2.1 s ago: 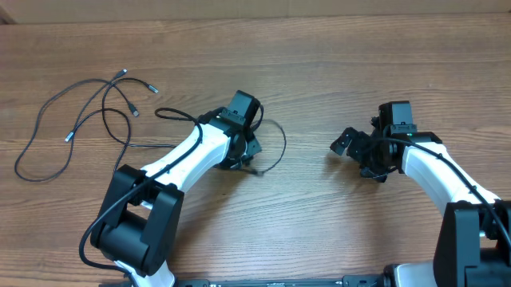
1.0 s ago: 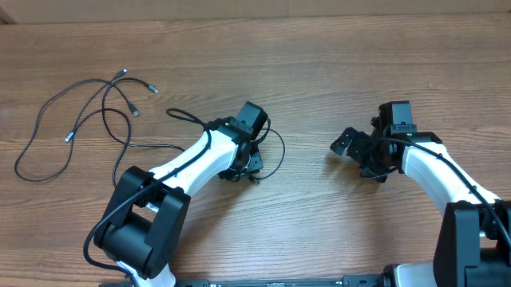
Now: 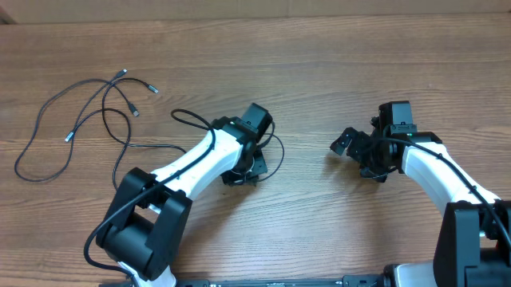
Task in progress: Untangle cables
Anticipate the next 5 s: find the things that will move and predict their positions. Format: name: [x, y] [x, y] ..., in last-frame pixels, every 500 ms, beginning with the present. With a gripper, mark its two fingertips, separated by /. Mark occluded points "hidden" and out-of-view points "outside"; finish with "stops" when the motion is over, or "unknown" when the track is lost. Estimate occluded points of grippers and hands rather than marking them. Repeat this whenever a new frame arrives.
short coiled black cable: [251, 157] [251, 158] [250, 158] [249, 159] [249, 160] [246, 153] [237, 135] [187, 117] [120, 122] [121, 129] [121, 134]
robot's left gripper: [246, 179]/[249, 178] [247, 181]/[257, 178] [240, 184]/[255, 179] [242, 181]/[259, 174] [246, 181]/[250, 179] [248, 176]/[252, 175] [249, 142]/[252, 142] [188, 111]/[190, 110] [114, 119]/[115, 118] [100, 130]/[124, 110] [117, 136]/[149, 112]

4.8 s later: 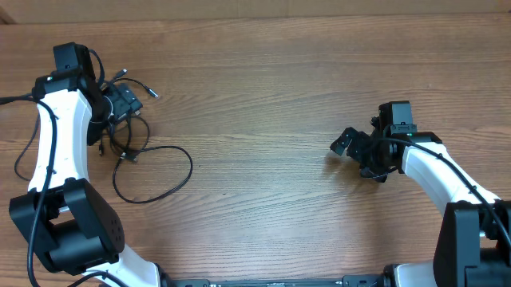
short coiled black cable: [121, 134] [120, 133] [119, 132] [119, 132] [119, 132] [119, 132] [95, 124] [78, 116] stops
long black cable with silver plugs: [130, 143] [130, 143] [130, 143] [130, 143] [130, 143] [130, 143] [107, 135] [86, 129] stops
long dark gray USB cable: [72, 122] [72, 122] [72, 122] [72, 122] [72, 122] [72, 122] [67, 120] [58, 116] stops
robot's left gripper: [106, 133]/[137, 109] [144, 141]/[176, 122] [187, 161]/[220, 154] [190, 167]/[220, 164] [194, 152]/[210, 150] [195, 183]/[197, 183] [134, 160]/[137, 158] [125, 152]/[129, 150] [162, 144]/[185, 139] [161, 144]/[194, 138] [161, 144]/[194, 138]

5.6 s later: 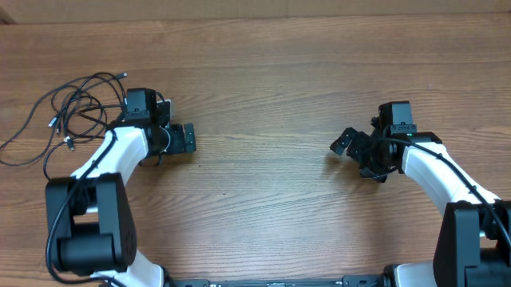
robot's left gripper: [160, 146]/[194, 140] [152, 128]/[188, 123] [138, 110]/[178, 106] [134, 108]/[176, 105] [137, 119]/[178, 116] [146, 173]/[186, 171] [153, 198]/[191, 195] [154, 202]/[191, 200] [144, 181]/[185, 182] [137, 162]/[181, 165] [142, 167]/[184, 169]

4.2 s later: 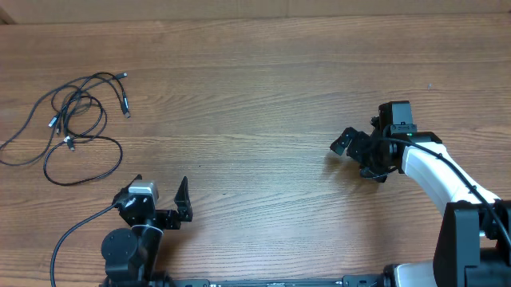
robot's left gripper: [142, 176]/[184, 177] [139, 163]/[182, 166] [142, 167]/[184, 169] [133, 169]/[176, 167] [129, 170]/[172, 167] stops
robot's right gripper: [333, 148]/[361, 166] [333, 148]/[361, 166] [333, 148]/[361, 166] [333, 148]/[361, 166] [333, 148]/[361, 166] [333, 148]/[361, 166] [333, 148]/[361, 166] [339, 133]/[367, 150] [358, 119]/[388, 132] [364, 126]/[395, 135] [376, 142]/[408, 144]

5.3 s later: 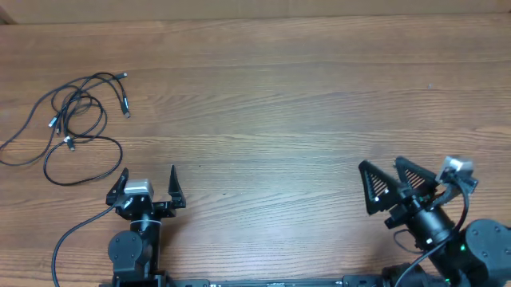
robot's right gripper: [363, 166]/[395, 161] [343, 186]/[371, 186] [342, 187]/[370, 185] [359, 168]/[389, 168] [409, 150]/[441, 151] [421, 151]/[456, 151] [413, 153]/[447, 153] [380, 154]/[416, 160] [371, 158]/[410, 160] [374, 158]/[415, 161] [376, 157]/[416, 161]

